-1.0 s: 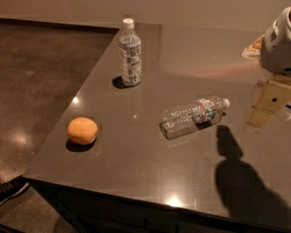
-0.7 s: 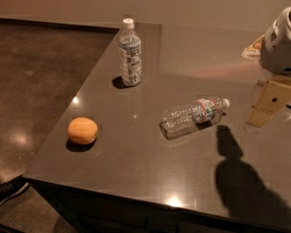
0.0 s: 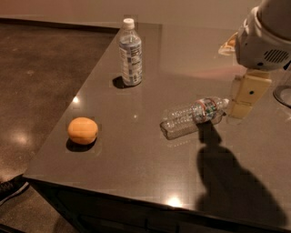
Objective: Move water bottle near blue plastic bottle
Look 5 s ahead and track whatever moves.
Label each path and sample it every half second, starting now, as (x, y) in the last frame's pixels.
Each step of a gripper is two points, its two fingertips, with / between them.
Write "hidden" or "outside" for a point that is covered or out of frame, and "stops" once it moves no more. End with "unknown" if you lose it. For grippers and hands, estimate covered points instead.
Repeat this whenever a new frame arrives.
clear water bottle with red and green label: (194, 114) (194, 114) (194, 114) (194, 114) (194, 114) (193, 111) (185, 103) (172, 92) (163, 85) (160, 85) (157, 84)
robot gripper: (234, 122)/(220, 52) (226, 127)/(208, 62) (218, 132)/(197, 71) (211, 135)/(189, 82) (206, 135)/(187, 95) (197, 125)/(186, 100) (186, 113)/(179, 96) (173, 102)/(167, 86) (162, 94)/(157, 79) (161, 97)/(155, 76) (161, 100)/(152, 72)

